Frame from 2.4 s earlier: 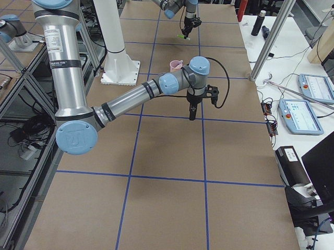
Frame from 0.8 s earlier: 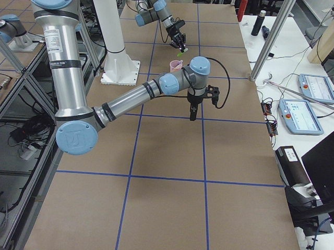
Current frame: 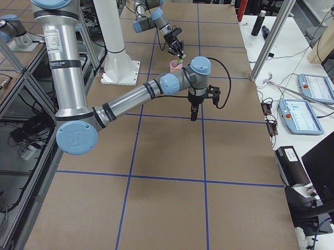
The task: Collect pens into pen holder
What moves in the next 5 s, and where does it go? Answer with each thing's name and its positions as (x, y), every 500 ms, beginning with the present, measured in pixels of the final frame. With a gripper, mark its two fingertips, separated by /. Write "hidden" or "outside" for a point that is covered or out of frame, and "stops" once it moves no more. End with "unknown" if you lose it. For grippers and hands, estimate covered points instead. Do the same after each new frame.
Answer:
green highlighter pen: (181, 59) (177, 68) stops
robot's left gripper: (183, 58)/(182, 59) (182, 58)/(180, 60) (188, 44)/(180, 51) (196, 24)/(191, 29) (197, 7)/(194, 12) (191, 1)/(189, 5) stops
robot's right gripper: (194, 106)/(193, 120) (195, 107)/(194, 120) (196, 109)/(195, 122) (195, 123)/(195, 138) (194, 144)/(195, 161) (189, 151)/(189, 169) (190, 149)/(190, 167) (188, 149)/(189, 166) (186, 149)/(186, 167) (185, 150)/(185, 168) (184, 151)/(184, 169)

